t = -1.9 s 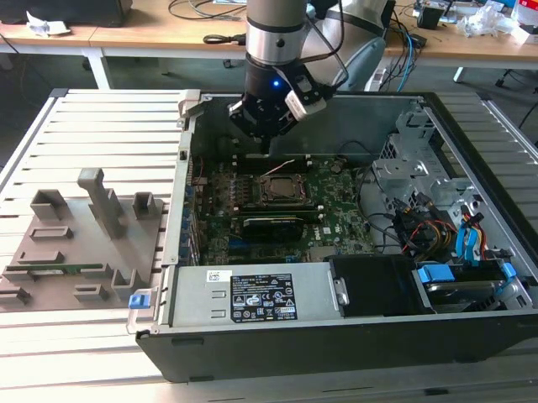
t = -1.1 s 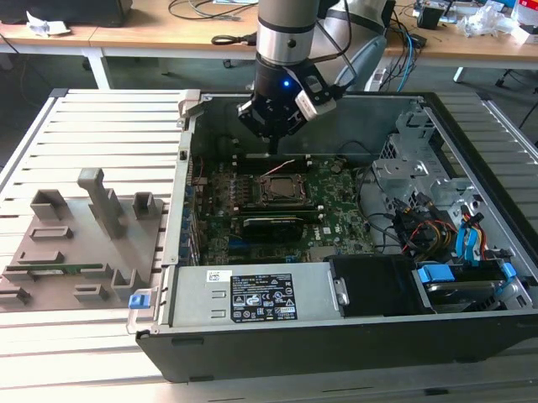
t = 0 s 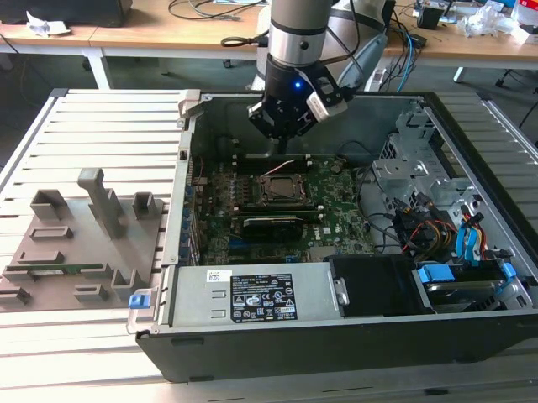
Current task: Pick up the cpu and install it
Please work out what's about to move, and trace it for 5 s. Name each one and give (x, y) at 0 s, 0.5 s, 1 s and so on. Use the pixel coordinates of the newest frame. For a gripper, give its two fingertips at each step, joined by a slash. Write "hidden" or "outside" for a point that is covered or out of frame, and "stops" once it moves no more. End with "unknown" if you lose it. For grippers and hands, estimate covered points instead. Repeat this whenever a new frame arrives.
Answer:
gripper: (279, 157)/(279, 157) (282, 158)/(282, 158) (280, 163)/(280, 163) (279, 166)/(279, 166) (279, 166)/(279, 166) (279, 168)/(278, 168) (278, 170)/(278, 170) (278, 173)/(278, 173) (278, 176)/(277, 176) (282, 178)/(282, 179) (286, 180)/(286, 180)

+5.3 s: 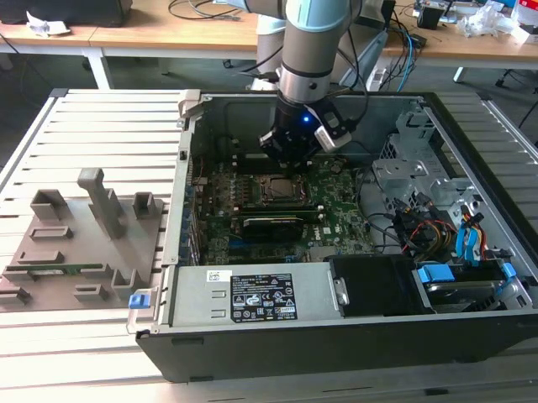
gripper: (287, 180)/(287, 180) (289, 179)/(289, 179) (290, 177)/(290, 177) (291, 185)/(291, 185) (293, 188)/(292, 188) (295, 175)/(295, 175) (295, 175)/(295, 175) (295, 175)/(295, 175) (295, 176)/(295, 176) (296, 181)/(296, 181) (297, 187)/(297, 187)

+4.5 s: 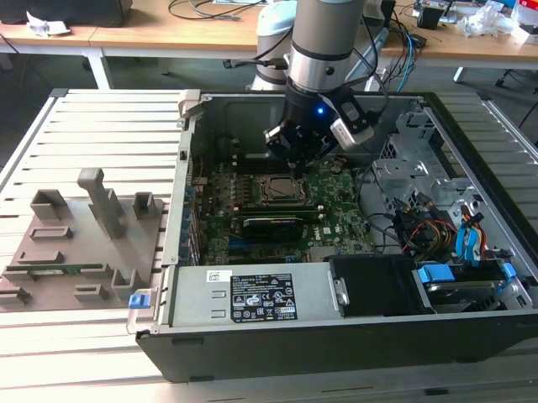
gripper: (296, 181)/(296, 181) (297, 187)/(297, 187) (297, 194)/(297, 194) (294, 195)/(294, 195) (281, 200)/(281, 200) (277, 202)/(277, 202) (275, 206)/(274, 206) (268, 210)/(267, 210) (262, 209)/(261, 209) (259, 207)/(259, 207) (257, 207)/(257, 207)

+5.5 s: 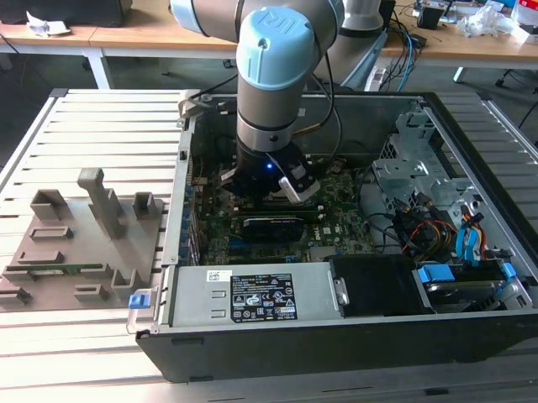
gripper: (256, 207)/(256, 207) (255, 206)/(255, 206) (255, 207)/(255, 207) (255, 205)/(255, 205) (263, 206)/(263, 206) (276, 205)/(276, 205) (283, 199)/(282, 199) (283, 188)/(283, 188) (284, 176)/(284, 176) stops

